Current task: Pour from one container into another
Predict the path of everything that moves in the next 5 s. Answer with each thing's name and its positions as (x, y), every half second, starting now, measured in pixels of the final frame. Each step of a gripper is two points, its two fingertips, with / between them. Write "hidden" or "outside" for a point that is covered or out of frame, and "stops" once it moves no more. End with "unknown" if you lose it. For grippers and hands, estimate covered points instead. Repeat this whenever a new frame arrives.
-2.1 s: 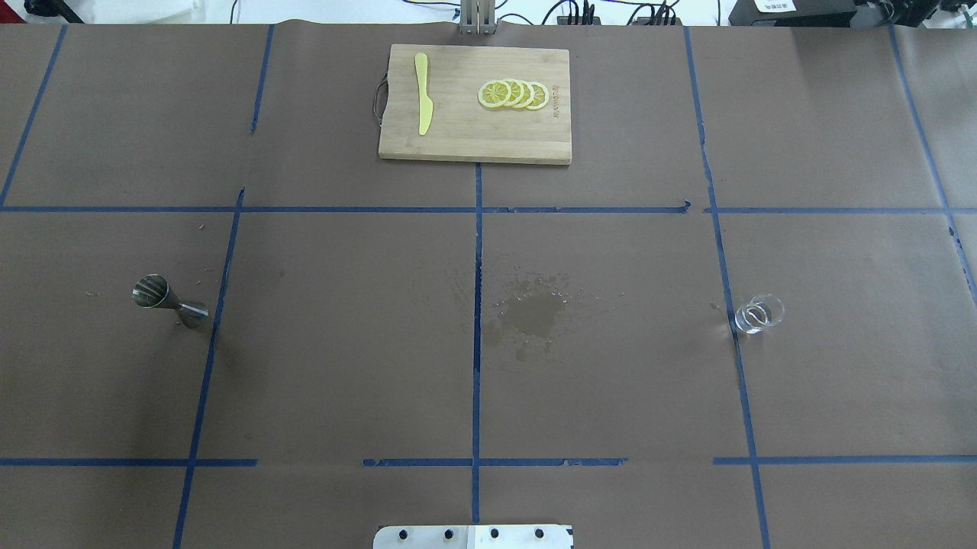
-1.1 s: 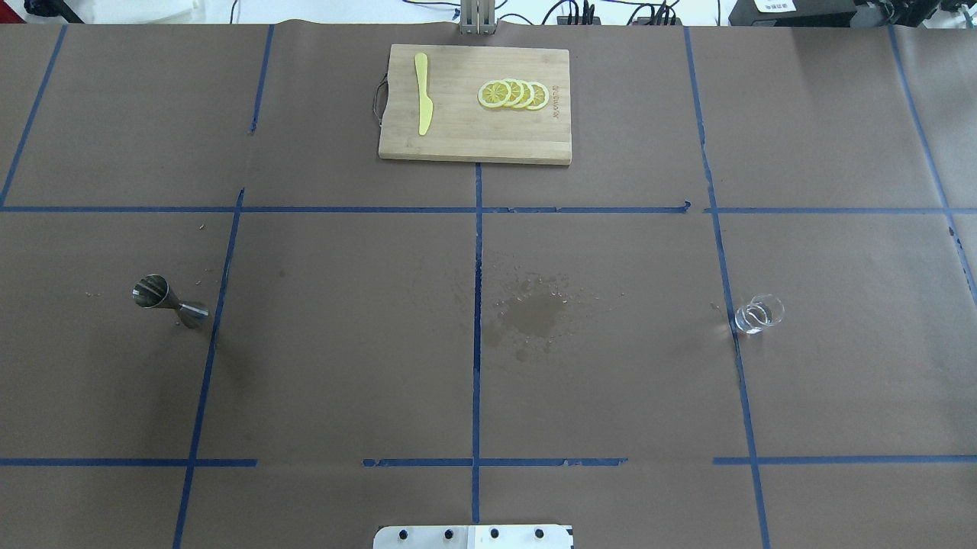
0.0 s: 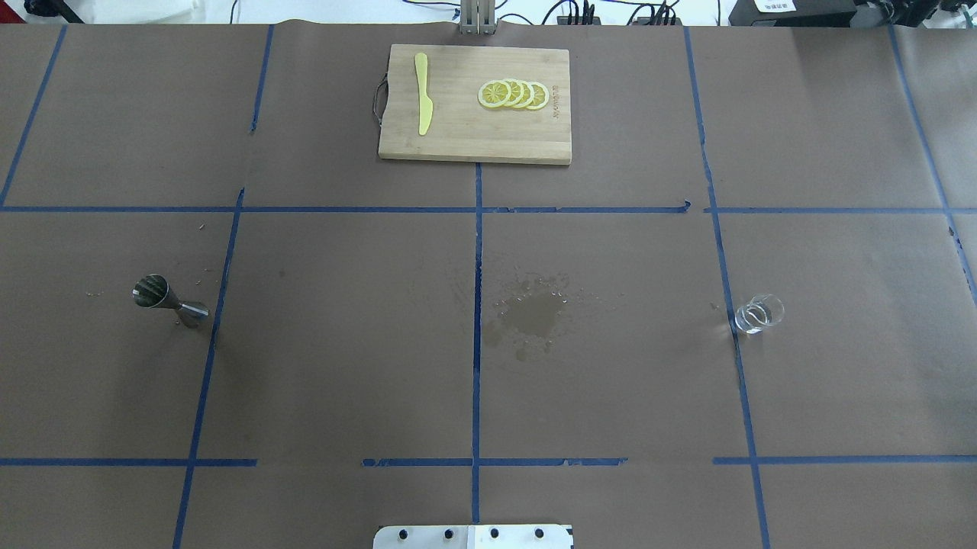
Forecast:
robot's left gripper: outside outside/(58, 168) (36, 266)/(108, 263) (86, 361)/(156, 339) (127, 406)/(194, 377) (150, 381)/(216, 357) (134, 366)/(199, 344) (141, 350)/(204, 325) (147, 334)/(206, 308) (142, 333)/(201, 306) (143, 327)/(200, 302)
robot's right gripper: outside outside outside outside outside outside outside outside outside (955, 212)/outside (906, 224)/(973, 242)

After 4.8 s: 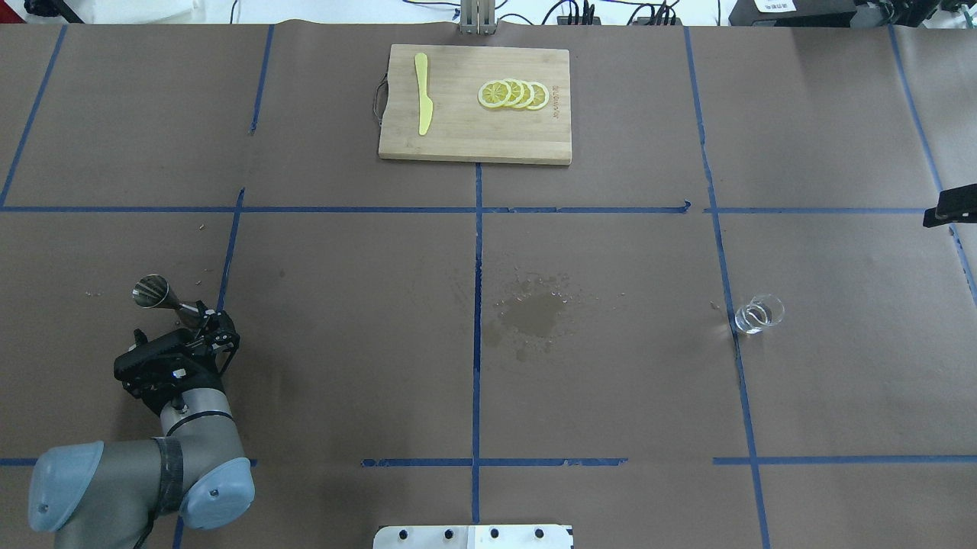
steel double-cone jigger: (169, 300) (169, 300) (169, 300) (169, 300) (172, 298) (177, 289) (167, 268) (167, 238) (204, 208) (261, 186) (329, 179)
robot's left gripper: (143, 331)/(200, 305) (142, 323)/(198, 298) (145, 313)/(197, 288) (140, 296)/(185, 274) (161, 289)/(195, 273) (164, 284)/(192, 271) (162, 266)/(173, 260) (155, 233)/(168, 227) (203, 205)/(217, 199) (263, 186)/(278, 183) (331, 174)/(346, 174)
robot's right gripper: (924, 220)/outside (889, 231)/(955, 249) (867, 242)/(932, 261) (853, 252)/(919, 271) (853, 256)/(918, 275) (830, 269)/(895, 289) (810, 281)/(874, 301) (789, 290)/(853, 309) (752, 309)/(816, 324) (730, 323)/(793, 336) (725, 321)/(788, 335)

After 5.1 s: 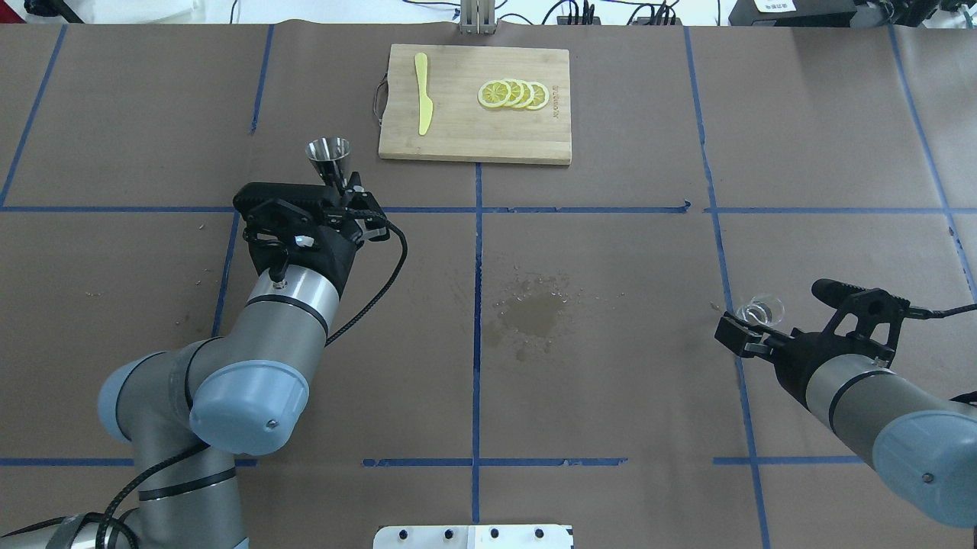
steel double-cone jigger: (337, 178) (374, 200) (403, 212) (400, 213) (397, 214) (393, 214) (392, 212) (392, 212) (392, 213) (392, 222) (391, 231)
small clear glass cup: (759, 314) (759, 314) (759, 314) (759, 314) (759, 314) (762, 311) (760, 312) (761, 314) (760, 311) (743, 302) (726, 293)
robot's left gripper: (341, 178)/(355, 179) (385, 200)/(397, 203) (417, 215)/(429, 220) (413, 217)/(425, 222) (410, 217)/(422, 222) (406, 217)/(417, 223) (404, 217)/(416, 222) (405, 216)/(417, 221) (404, 216)/(416, 221) (399, 217)/(411, 222) (395, 226)/(407, 232)
robot's right gripper: (725, 320)/(788, 334) (734, 319)/(799, 326) (745, 329)/(809, 331) (737, 332)/(800, 332) (738, 327)/(800, 327) (748, 313)/(810, 315) (725, 306)/(784, 309) (728, 304)/(783, 307) (736, 299)/(773, 302) (732, 286)/(763, 288) (702, 284)/(734, 278)

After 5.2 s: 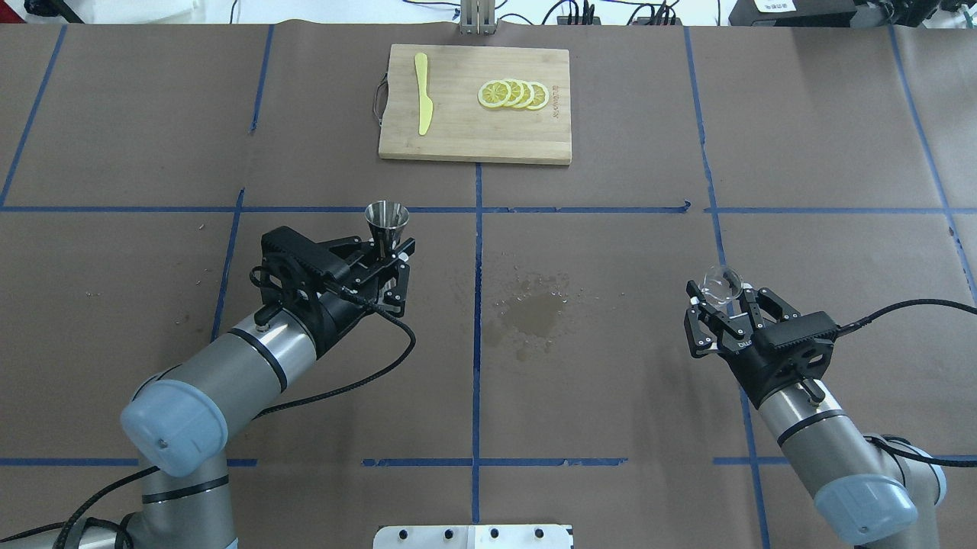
steel double-cone jigger: (391, 235) (437, 274) (474, 303) (490, 307) (504, 309) (514, 311) (521, 313) (526, 312) (537, 311) (560, 306) (565, 304)
small clear glass cup: (719, 290) (695, 279) (670, 266) (639, 236) (612, 197) (607, 188) (606, 188) (607, 192) (606, 203) (603, 212) (602, 221)
robot's left gripper: (402, 237)/(413, 244) (440, 288)/(450, 296) (483, 307)/(493, 315) (498, 310)/(508, 318) (513, 311)/(523, 319) (526, 313)/(536, 321) (530, 316)/(541, 324) (536, 316)/(546, 324) (548, 314)/(558, 322) (571, 311)/(581, 319) (577, 308)/(587, 316)
robot's right gripper: (689, 284)/(721, 275) (662, 278)/(694, 263) (644, 262)/(677, 247) (619, 235)/(655, 214) (587, 196)/(625, 171) (589, 187)/(625, 161) (594, 190)/(627, 163) (599, 190)/(630, 162) (597, 201)/(628, 175) (595, 208)/(626, 183) (594, 218)/(624, 193)

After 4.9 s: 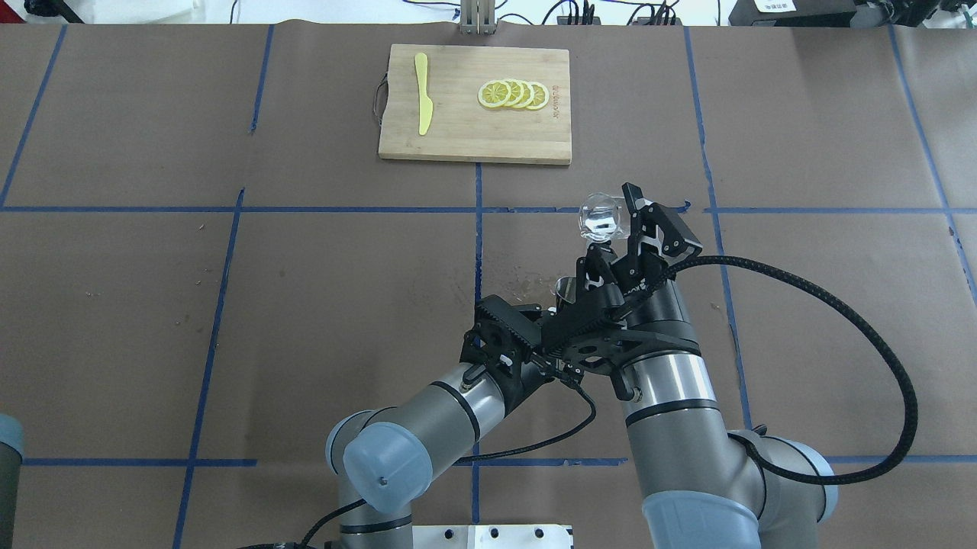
small clear glass cup: (603, 218) (599, 234) (602, 240) (607, 243) (610, 244) (611, 244) (613, 243) (614, 239) stops
robot's right gripper: (595, 215)/(625, 190) (591, 231)/(621, 207) (594, 235)/(624, 212) (598, 237)/(627, 215) (601, 238)/(629, 216) (603, 237)/(630, 216) (606, 237)/(632, 215) (605, 233)/(633, 211) (605, 231)/(632, 209) stops

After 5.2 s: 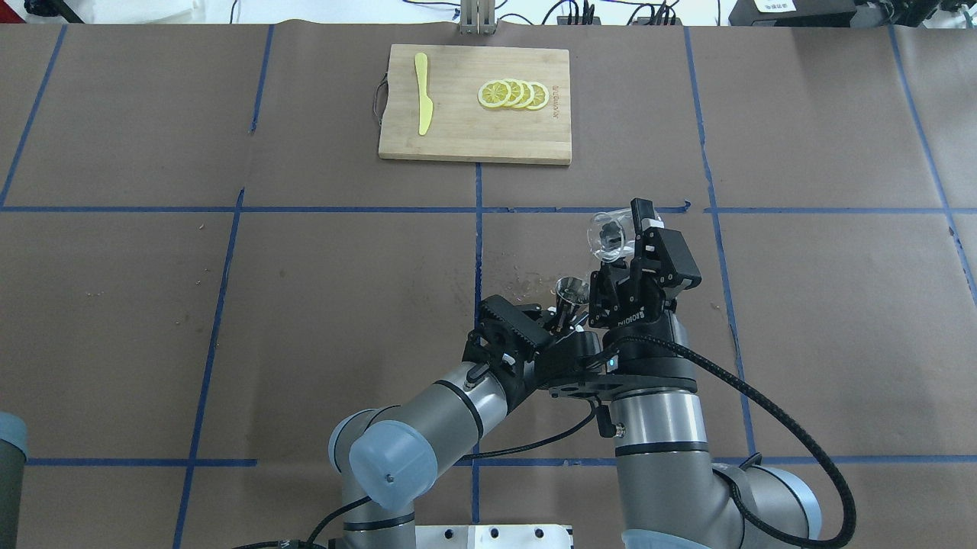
steel double-cone jigger: (568, 303) (568, 303) (567, 302) (555, 296) (539, 287) (496, 245) (444, 194) (425, 168) (412, 166) (400, 168) (392, 169)
small clear glass cup: (617, 233) (616, 232) (611, 227) (616, 220) (625, 212) (640, 207) (655, 204) (664, 203) (657, 196) (686, 109) (705, 53)
robot's left gripper: (575, 309)/(586, 317) (575, 309)/(585, 317) (575, 308)/(586, 316) (575, 307)/(586, 315) (557, 292)/(568, 300) (513, 248)/(525, 254) (450, 185)/(462, 191) (433, 164)/(445, 169) (422, 161)/(434, 167) (404, 164)/(416, 170) (388, 165)/(400, 171)
robot's right gripper: (611, 226)/(637, 204) (611, 225)/(636, 204) (604, 220)/(632, 198) (603, 210)/(637, 188) (610, 204)/(651, 183) (621, 199)/(666, 179) (629, 195)/(678, 177) (632, 193)/(683, 177) (629, 193)/(678, 175) (651, 103)/(689, 75) (697, 59)/(735, 35)

